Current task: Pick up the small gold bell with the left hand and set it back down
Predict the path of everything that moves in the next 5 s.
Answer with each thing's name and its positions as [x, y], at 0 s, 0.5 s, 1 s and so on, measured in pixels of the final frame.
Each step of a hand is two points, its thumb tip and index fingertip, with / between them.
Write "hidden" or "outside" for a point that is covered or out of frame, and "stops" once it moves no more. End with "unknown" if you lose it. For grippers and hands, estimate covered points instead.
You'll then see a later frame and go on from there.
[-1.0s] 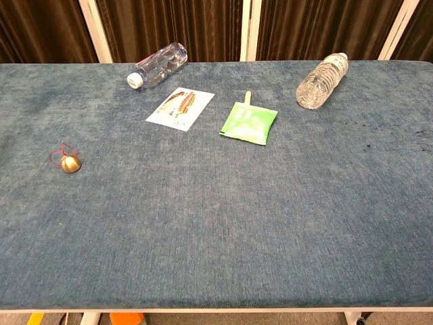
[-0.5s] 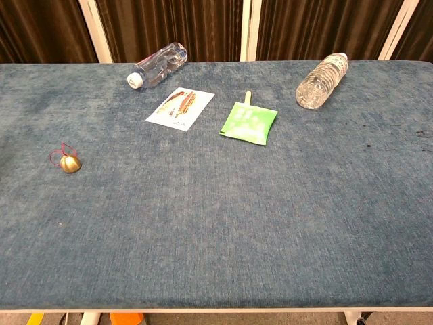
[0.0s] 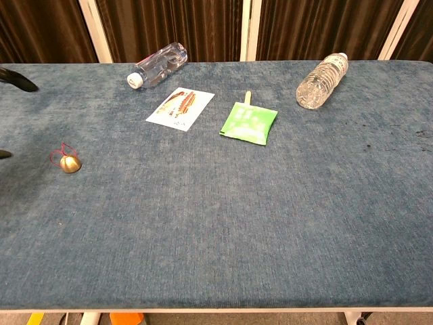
small gold bell with red cord: [70, 162] [70, 162] [70, 162] [70, 162] [70, 162] [70, 162] [70, 162] [71, 162] [70, 159] [57, 136] [21, 98]
left robot hand: [11, 154]/[37, 89] [47, 170]/[71, 119] [55, 171]/[72, 139] [61, 162]/[72, 146] [62, 161]/[70, 148] [64, 159]/[70, 150] [67, 158]/[70, 151] [68, 157]/[69, 152] [66, 153]/[65, 149] [49, 130]/[47, 126] [11, 91]/[8, 85]

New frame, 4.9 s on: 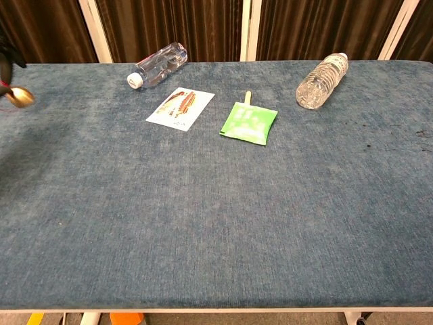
small gold bell with red cord: [20, 97] [25, 105] [24, 106] [30, 106] [30, 109] [31, 99] [57, 141] [68, 158] [71, 161] stops
left robot hand: [10, 89]/[7, 83] [16, 97]/[13, 91] [17, 99]/[13, 93] [23, 98]/[19, 93] [23, 101]/[19, 96] [23, 94]/[19, 88] [51, 134]/[48, 130] [63, 152]/[60, 147] [67, 155]/[65, 150] [64, 158]/[72, 149] outside

